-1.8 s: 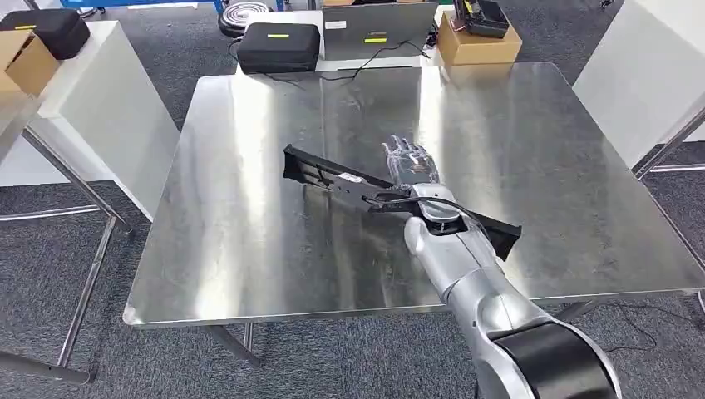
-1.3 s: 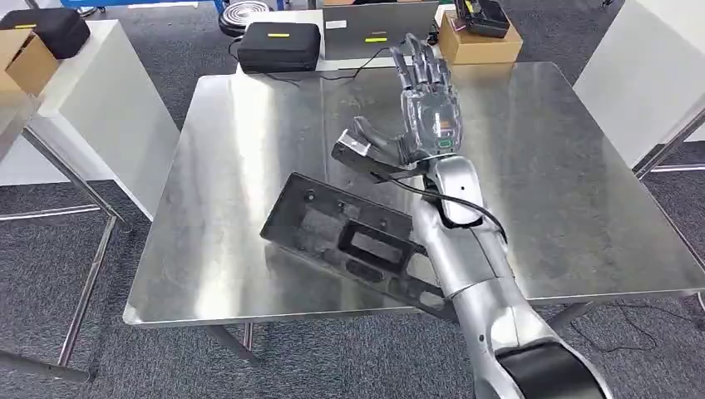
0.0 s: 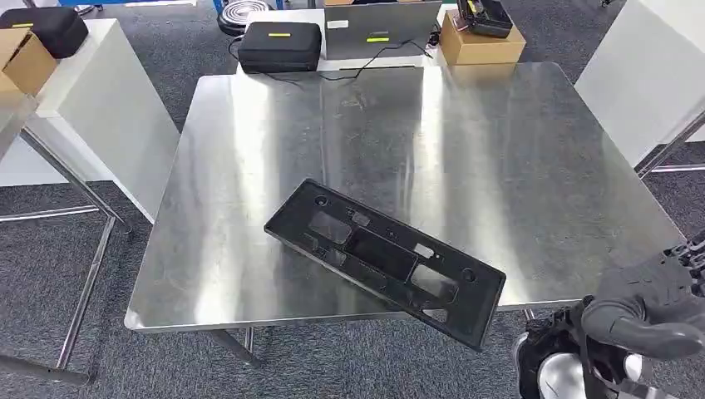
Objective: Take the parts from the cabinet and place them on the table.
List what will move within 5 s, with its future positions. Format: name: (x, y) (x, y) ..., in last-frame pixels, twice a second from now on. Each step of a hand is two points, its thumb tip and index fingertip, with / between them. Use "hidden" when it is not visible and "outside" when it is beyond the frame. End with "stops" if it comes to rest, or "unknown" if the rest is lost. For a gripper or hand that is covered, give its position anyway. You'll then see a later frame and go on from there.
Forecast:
black plastic license plate holder: (386, 260) (372, 265) (368, 248) (368, 220) (366, 194) (379, 168) (376, 145) (370, 123) (364, 104) (362, 86) (368, 69)
right robot hand: (698, 343)/(703, 240) (702, 349)/(703, 238) (683, 331)/(696, 223) (675, 348)/(701, 241) (665, 357)/(696, 252) (581, 335)/(648, 250) (535, 331)/(572, 278) outside outside outside outside

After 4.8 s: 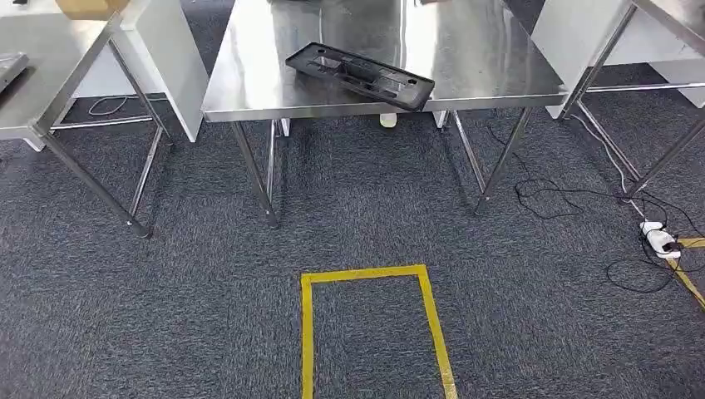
black plastic license plate holder: (360, 76) (380, 60) (372, 35) (375, 21) (344, 15) (286, 16) (224, 19) (162, 22) hidden hidden hidden
human hand on the left: outside outside outside outside outside outside outside (543, 112)/(540, 109) (479, 98)/(475, 96) (414, 83)/(411, 82) (350, 71)/(346, 71)
human hand on the right: outside outside outside outside outside outside outside (684, 192)/(691, 198) (610, 157)/(616, 163) (535, 123)/(542, 127) (463, 92)/(469, 95)

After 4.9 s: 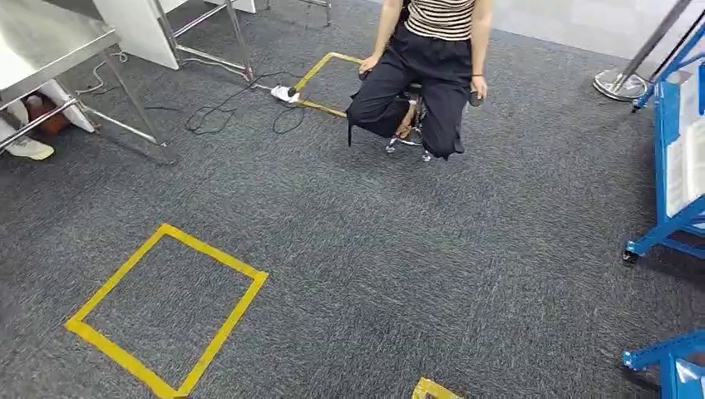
human hand on the left: (362, 72)/(359, 72) (302, 72)/(298, 73) (239, 80)/(235, 81) (173, 92)/(169, 93) (104, 112)/(98, 111) (52, 139)/(46, 138) outside outside outside outside outside
human hand on the right: (476, 95)/(483, 98) (415, 85)/(420, 88) (353, 80)/(359, 83) (291, 78)/(298, 82) (232, 83)/(239, 85) (173, 100)/(181, 102) (113, 115)/(122, 115) (45, 149)/(54, 148) outside outside outside

